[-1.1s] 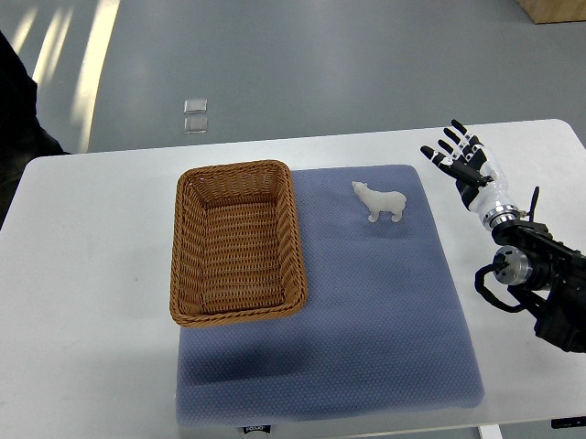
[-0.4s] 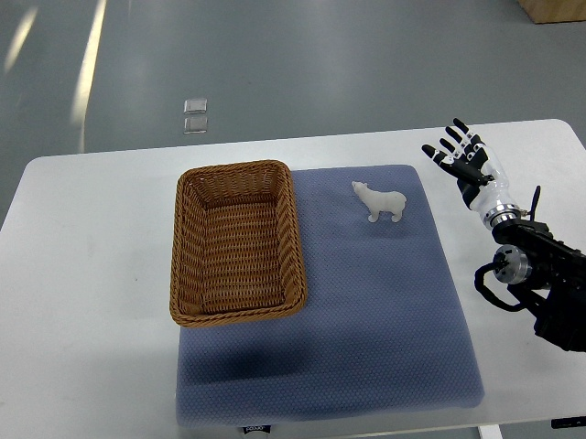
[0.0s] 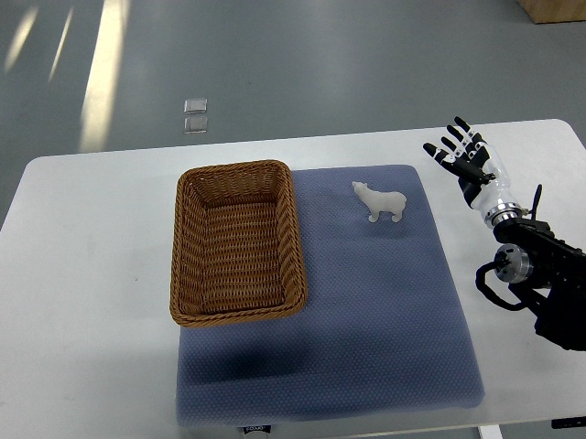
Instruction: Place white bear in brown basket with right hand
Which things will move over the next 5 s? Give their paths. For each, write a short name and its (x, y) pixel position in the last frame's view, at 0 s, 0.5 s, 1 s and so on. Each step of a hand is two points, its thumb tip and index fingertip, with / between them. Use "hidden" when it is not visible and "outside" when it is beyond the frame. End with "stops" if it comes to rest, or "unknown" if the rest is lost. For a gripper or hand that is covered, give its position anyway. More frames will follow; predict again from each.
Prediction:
white toy bear: (381, 201) (381, 201) (381, 201) (381, 201) (381, 201) (381, 201) (381, 201) (381, 201) (382, 202) (378, 195) (317, 153)
right robot hand: (426, 146)/(457, 119) (425, 146)/(456, 119) (427, 144)/(459, 115) (426, 143)/(453, 106) (393, 179)/(395, 117) (385, 214)/(363, 155) (386, 223)/(361, 174) (388, 222)/(368, 186) (387, 216)/(372, 189) (385, 207)/(369, 183) (327, 164)/(306, 139)

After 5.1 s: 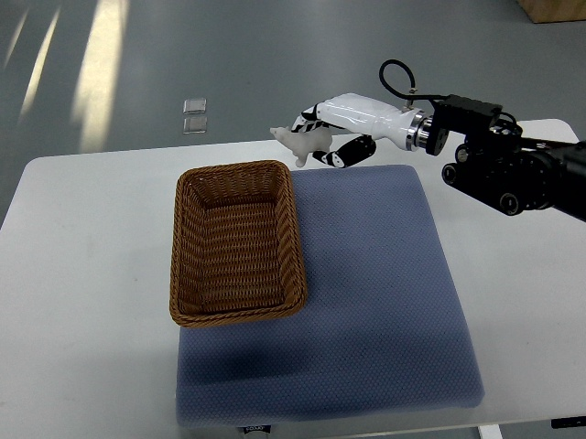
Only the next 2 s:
white toy bear: (304, 145) (234, 187) (255, 234) (264, 243) (265, 241)
right robot hand: (315, 155)/(293, 130) (248, 194)/(220, 177) (250, 206)/(201, 171) (308, 181)/(286, 141) (377, 149)/(395, 107)

